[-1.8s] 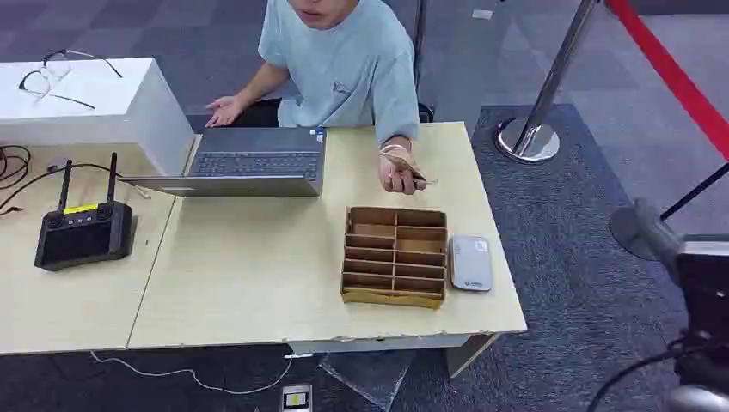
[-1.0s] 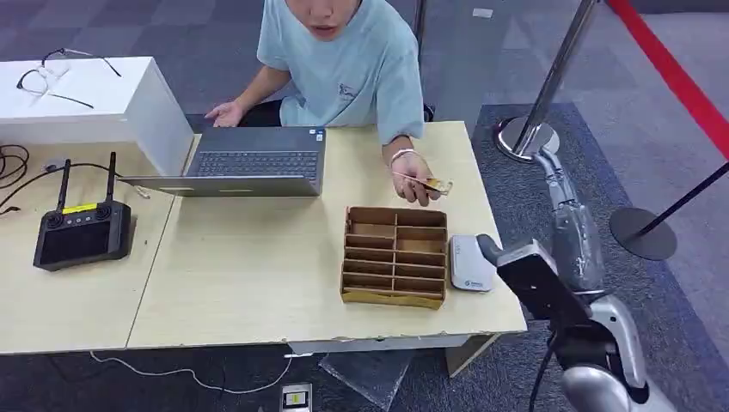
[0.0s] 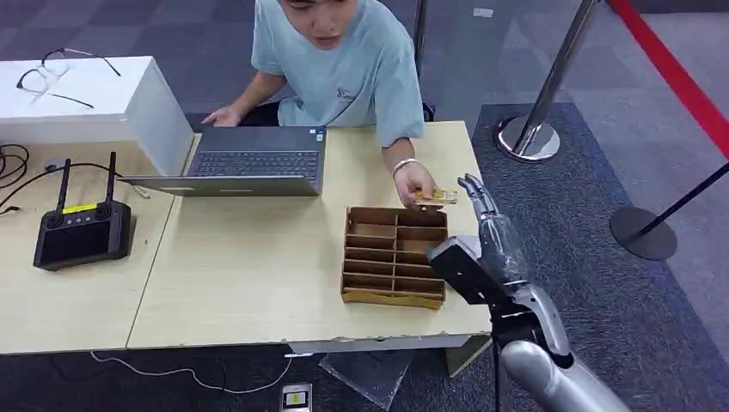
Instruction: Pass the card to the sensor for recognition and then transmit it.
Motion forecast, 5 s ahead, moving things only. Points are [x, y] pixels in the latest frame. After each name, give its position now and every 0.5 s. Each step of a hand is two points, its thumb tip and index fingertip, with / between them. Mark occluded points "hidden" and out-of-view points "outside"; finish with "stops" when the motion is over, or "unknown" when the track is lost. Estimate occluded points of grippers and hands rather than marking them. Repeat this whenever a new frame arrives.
yellow patterned card: [428, 201] [428, 212] [428, 223] [429, 233] [431, 244] [415, 287] [408, 319] [400, 350] [395, 369] stops
yellow patterned card: [437, 197] [435, 201] [433, 205] [434, 206] [436, 205] [434, 201] [438, 203] [443, 205] [445, 209] [445, 217] [445, 224]
yellow patterned card: [440, 197] [437, 201] [434, 205] [435, 206] [437, 205] [439, 200] [446, 199] [453, 198] [457, 199] [456, 204] [453, 207]
robot hand: [437, 249]/[460, 180] [438, 242]/[448, 204] [439, 237]/[437, 226] [441, 239]/[438, 230] [457, 236]/[456, 224] [477, 232]/[477, 216] [461, 237]/[475, 201] [444, 242]/[473, 186] [437, 242]/[468, 184] [443, 234]/[459, 199] [449, 228]/[453, 213]
human hand on the right: [428, 196]/[434, 208] [423, 203]/[430, 213] [418, 209]/[423, 217] [420, 212]/[412, 221] [429, 210]/[421, 221] [435, 198]/[434, 215] [437, 199]/[439, 214] [438, 200]/[444, 212] [438, 202]/[446, 212] [436, 208]/[446, 212] [433, 212]/[444, 213]

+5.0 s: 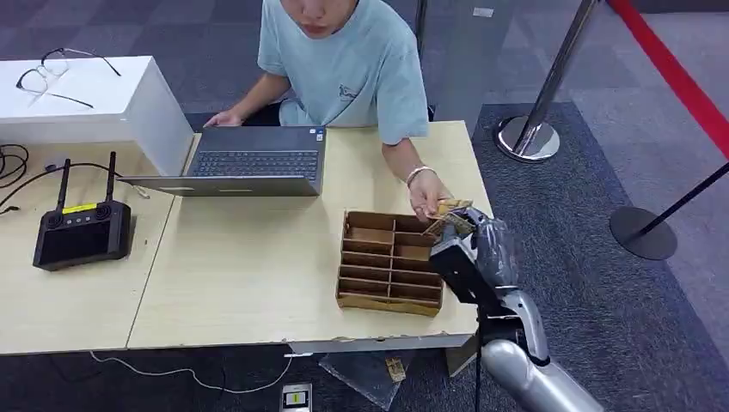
yellow patterned card: [445, 224] [459, 226] [481, 236] [482, 246] [475, 253] [471, 260] [470, 250] [465, 237] [473, 231] [488, 235] [488, 245]
yellow patterned card: [453, 207] [384, 208] [349, 195] [341, 192] [367, 154] [382, 120] [347, 105] [332, 110] [320, 119] [315, 116] [310, 117]
wooden compartment organizer: [391, 263] [391, 263] [386, 258] [380, 256] [377, 255] stops
robot hand: [449, 228]/[453, 213] [460, 232]/[462, 217] [480, 239]/[481, 224] [478, 248]/[484, 237] [471, 255]/[474, 244] [466, 261]/[467, 251] [472, 250]/[473, 239] [471, 237]/[472, 223] [476, 234]/[476, 220] [485, 239]/[488, 227] [487, 247]/[493, 235]
human hand on the left: [204, 126]/[214, 133] [204, 126]/[214, 133] [204, 126]/[214, 133] [215, 125]/[226, 134] [245, 126]/[246, 136] [277, 127]/[272, 136] [298, 123]/[293, 132] [307, 121]/[301, 130] [307, 117]/[303, 127] [310, 116]/[304, 126] [303, 119]/[298, 128]
human hand on the right: [433, 212]/[444, 213] [417, 217]/[408, 222] [392, 215]/[374, 217] [382, 215]/[366, 216] [385, 166]/[382, 173] [382, 123]/[390, 136] [344, 106]/[348, 118] [331, 106]/[331, 117] [320, 112]/[321, 122] [314, 112]/[318, 122] [315, 116]/[317, 126]
bystander's hand: outside outside outside outside outside outside outside outside [0, 237]/[1, 242] [0, 252]/[3, 259] [2, 262]/[12, 272]

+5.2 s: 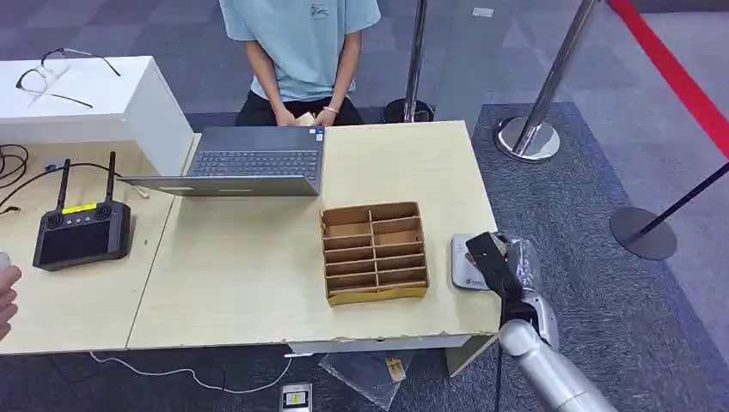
yellow patterned card: [485, 250] [482, 261] [481, 264] [480, 250] [479, 236] [474, 217] [464, 192] [449, 175] [434, 168] [420, 167] [421, 160]
yellow patterned card: [305, 120] [308, 120] [305, 121] [305, 122] [305, 123] [306, 123] [306, 122] [307, 122] [315, 120] [323, 118] [346, 105]
robot hand: [486, 250]/[493, 238] [485, 256]/[493, 242] [485, 258]/[493, 245] [484, 246]/[491, 232] [483, 234]/[488, 219] [478, 217]/[482, 202] [465, 195]/[470, 180] [449, 181]/[452, 163] [434, 174]/[437, 154] [419, 174]/[420, 154] [420, 166]/[423, 146]
human hand on the left: [297, 121]/[293, 130] [301, 121]/[297, 130] [297, 122]/[293, 130] [296, 123]/[291, 131] [294, 125]/[289, 132] [294, 125]/[288, 132] [293, 124]/[288, 132] [295, 124]/[290, 132] [309, 121]/[303, 130] [325, 118]/[318, 127] [312, 109]/[311, 125]
human hand on the right: [314, 120]/[316, 129] [316, 120]/[314, 129] [310, 120]/[312, 129] [310, 120]/[312, 129] [310, 121]/[312, 130] [311, 122]/[313, 129] [312, 121]/[314, 129] [313, 121]/[314, 129] [315, 119]/[320, 127] [325, 117]/[329, 125] [346, 104]/[337, 115]

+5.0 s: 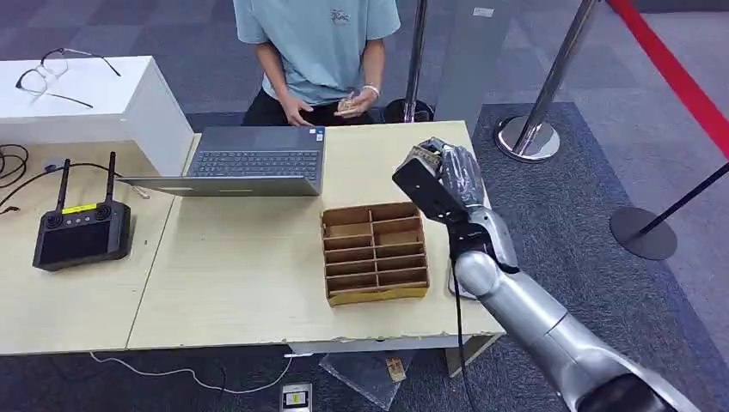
yellow patterned card: [421, 160] [420, 160] [417, 165] [416, 168] [352, 137] [277, 97] [252, 76] [291, 86] [304, 91] [306, 93] [315, 89]
yellow patterned card: [346, 105] [390, 164] [391, 179] [391, 178] [365, 139] [309, 90] [295, 81] [301, 93] [307, 98] [314, 101] [330, 105]
robot hand: [420, 166]/[423, 146] [418, 166]/[421, 146] [416, 171]/[417, 149] [415, 174]/[415, 154] [406, 179]/[424, 130] [417, 185]/[440, 131] [420, 202]/[446, 145] [417, 211]/[444, 153] [413, 216]/[441, 159] [409, 222]/[439, 165] [411, 229]/[441, 168]
human hand on the left: [312, 109]/[311, 125] [296, 122]/[289, 131] [284, 124]/[277, 133] [286, 123]/[280, 133] [279, 114]/[275, 123] [266, 90]/[269, 98] [252, 73]/[258, 81] [294, 75]/[291, 85] [304, 80]/[299, 90] [303, 84]/[298, 93] [306, 81]/[307, 95]
human hand on the right: [346, 104]/[337, 115] [402, 157]/[387, 173] [401, 171]/[392, 192] [401, 171]/[392, 191] [365, 127]/[365, 147] [306, 85]/[300, 95] [297, 80]/[294, 89] [306, 83]/[304, 98] [312, 87]/[309, 103] [317, 91]/[313, 106] [328, 94]/[322, 110]

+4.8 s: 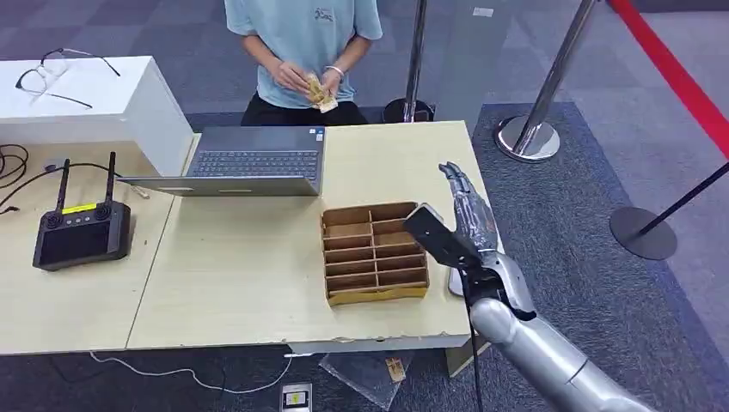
yellow patterned card: [316, 89] [314, 90] [342, 207] [353, 250] [352, 263] stops
yellow patterned card: [325, 100] [336, 110] [365, 150] [369, 155] [369, 155] [370, 155] [370, 155] [370, 155] [369, 155] [366, 156] [360, 159]
robot hand: [409, 223]/[440, 166] [414, 235]/[442, 169] [411, 237]/[438, 168] [407, 236]/[432, 167] [401, 239]/[423, 171] [387, 255]/[403, 183] [376, 263]/[385, 201] [366, 270]/[371, 227] [359, 276]/[359, 256] [350, 282]/[345, 259] [340, 279]/[336, 258]
human hand on the left: [310, 81]/[310, 92] [302, 82]/[304, 99] [339, 201]/[331, 210] [345, 249]/[335, 258] [344, 260]/[333, 268] [326, 270]/[342, 278] [266, 166]/[266, 175] [231, 93]/[219, 103] [249, 99]/[240, 107] [257, 101]/[248, 108] [260, 104]/[246, 108]
human hand on the right: [326, 91]/[320, 105] [331, 97]/[323, 116] [358, 146]/[376, 157] [360, 151]/[381, 159] [360, 151]/[382, 159] [360, 151]/[383, 159] [360, 151]/[383, 159] [360, 151]/[382, 159] [359, 151]/[382, 159] [358, 153]/[378, 162] [353, 155]/[371, 168]

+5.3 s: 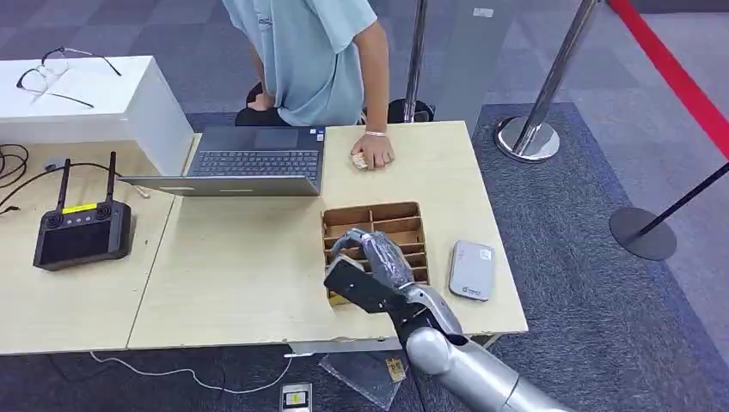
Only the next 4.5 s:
robot hand: [335, 270]/[334, 250] [332, 268]/[326, 239] [326, 273]/[320, 252] [326, 273]/[322, 253] [327, 272]/[325, 254] [332, 273]/[331, 253] [341, 276]/[342, 251] [350, 279]/[353, 249] [355, 278]/[356, 251] [355, 276]/[354, 258]
human hand on the left: [264, 105]/[249, 107] [266, 99]/[254, 103] [276, 108]/[266, 112] outside outside outside outside outside outside outside

